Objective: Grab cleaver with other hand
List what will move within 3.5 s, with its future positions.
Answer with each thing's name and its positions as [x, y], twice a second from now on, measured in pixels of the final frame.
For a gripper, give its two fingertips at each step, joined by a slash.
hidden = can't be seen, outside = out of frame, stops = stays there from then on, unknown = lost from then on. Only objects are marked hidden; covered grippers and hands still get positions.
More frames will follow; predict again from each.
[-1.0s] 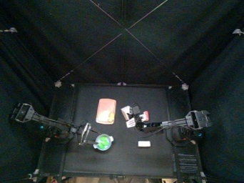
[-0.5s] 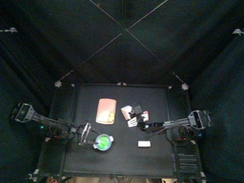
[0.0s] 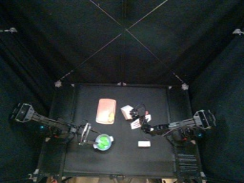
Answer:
toy cleaver: [127, 113] [127, 113] [121, 118] [115, 121] [112, 124] [111, 125] [111, 127] [111, 128]
left gripper: [101, 134]/[98, 143] [101, 134]/[98, 143] [102, 129]/[100, 138] [104, 123]/[103, 132] [104, 121]/[104, 130] [104, 123]/[104, 130] [106, 125]/[105, 129] [106, 127]/[106, 129]
right gripper: [131, 112]/[130, 114] [133, 113]/[132, 115] [129, 118]/[128, 120] [125, 122]/[125, 124] [123, 124]/[122, 126] [121, 126]/[121, 128] [120, 127]/[119, 129] [119, 128]/[118, 130]

